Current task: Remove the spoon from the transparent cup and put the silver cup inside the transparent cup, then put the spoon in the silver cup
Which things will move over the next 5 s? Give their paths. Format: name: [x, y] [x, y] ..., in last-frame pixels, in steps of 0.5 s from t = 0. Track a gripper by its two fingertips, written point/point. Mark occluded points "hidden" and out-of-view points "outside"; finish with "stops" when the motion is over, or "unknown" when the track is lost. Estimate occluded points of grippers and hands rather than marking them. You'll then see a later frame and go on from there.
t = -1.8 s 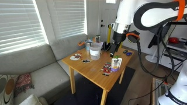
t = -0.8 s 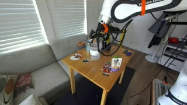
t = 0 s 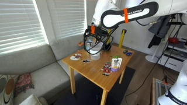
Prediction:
metal spoon: [93, 50] [93, 50] [93, 50] [93, 49] [92, 49] [92, 46] [92, 40] [96, 33] [107, 36] [112, 46] [112, 52]
gripper: [95, 43]/[86, 41] [94, 43]/[88, 41] [94, 44]/[87, 42] [91, 44]/[89, 43] [90, 43]/[90, 43] [89, 39]/[89, 39] [90, 34]/[90, 34] [96, 25]/[96, 25] [108, 27]/[107, 27] [112, 38]/[112, 38] [111, 45]/[111, 45]

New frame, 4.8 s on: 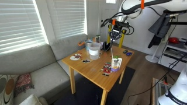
metal spoon: [112, 51] [112, 54] [113, 56] stops
gripper: [112, 43]/[112, 43] [111, 48]/[111, 48] [112, 52]/[111, 52] [112, 53]/[112, 53] [114, 44]/[109, 42] [112, 38]/[103, 36] [112, 39]/[103, 36] [105, 40]/[97, 38] [100, 41]/[92, 39] [96, 44]/[91, 43] [94, 44]/[93, 43]

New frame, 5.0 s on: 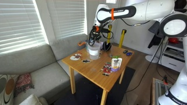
silver cup: [89, 46] [89, 42] [90, 40] [91, 38] [93, 40] [94, 48] [94, 51] stops
gripper: [94, 44]/[93, 43] [93, 39]/[93, 39] [93, 29]/[92, 29] [95, 30]/[95, 30] [98, 36]/[98, 36] [102, 40]/[100, 40] [109, 40]/[102, 40] [116, 45]/[107, 46] [119, 52]/[110, 54] [116, 58]/[108, 59] [113, 58]/[110, 58]

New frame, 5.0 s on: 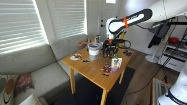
metal spoon: [113, 57] [113, 57] [112, 47] [104, 35] [97, 37] [95, 41] [94, 44] [95, 47] [95, 48] stops
gripper: [113, 58]/[110, 58] [113, 56]/[112, 56] [113, 45]/[112, 45] [105, 31]/[104, 31] [97, 33]/[96, 33] [94, 37]/[94, 37] [94, 40]/[94, 40] [95, 43]/[94, 43] [95, 45]/[95, 45] [96, 46]/[95, 46] [97, 45]/[93, 46]

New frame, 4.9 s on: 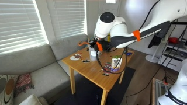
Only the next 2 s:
gripper: [97, 45]/[93, 46] [99, 44]/[91, 45] [99, 38]/[90, 39] [105, 30]/[96, 31] [108, 28]/[99, 30]

